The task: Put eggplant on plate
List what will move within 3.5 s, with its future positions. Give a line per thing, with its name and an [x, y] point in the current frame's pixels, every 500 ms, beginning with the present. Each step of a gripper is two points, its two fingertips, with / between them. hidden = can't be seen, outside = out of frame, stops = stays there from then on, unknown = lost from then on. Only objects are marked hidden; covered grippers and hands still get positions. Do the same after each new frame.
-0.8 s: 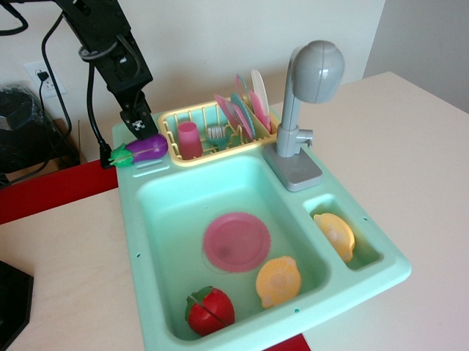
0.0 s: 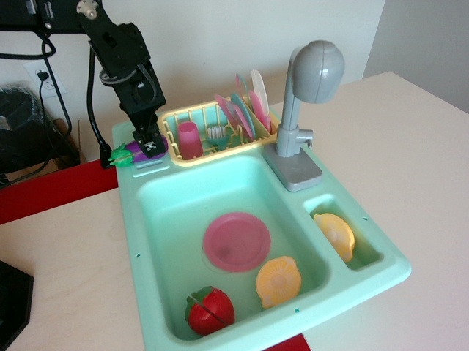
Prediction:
purple toy eggplant: [141, 150] [141, 154] [153, 161] [185, 169] [214, 195] [219, 230] [222, 254] [219, 260]
pink round plate: [237, 242] [237, 242] [237, 242] [237, 242] [237, 242] [234, 244] [232, 248] [231, 252]
black robot gripper: [156, 156]/[147, 137] [163, 162]/[153, 143] [182, 169]/[172, 151] [217, 180]/[208, 160] [248, 209]/[240, 187] [257, 246]/[248, 221] [256, 266]/[248, 241] [245, 261]/[237, 239]

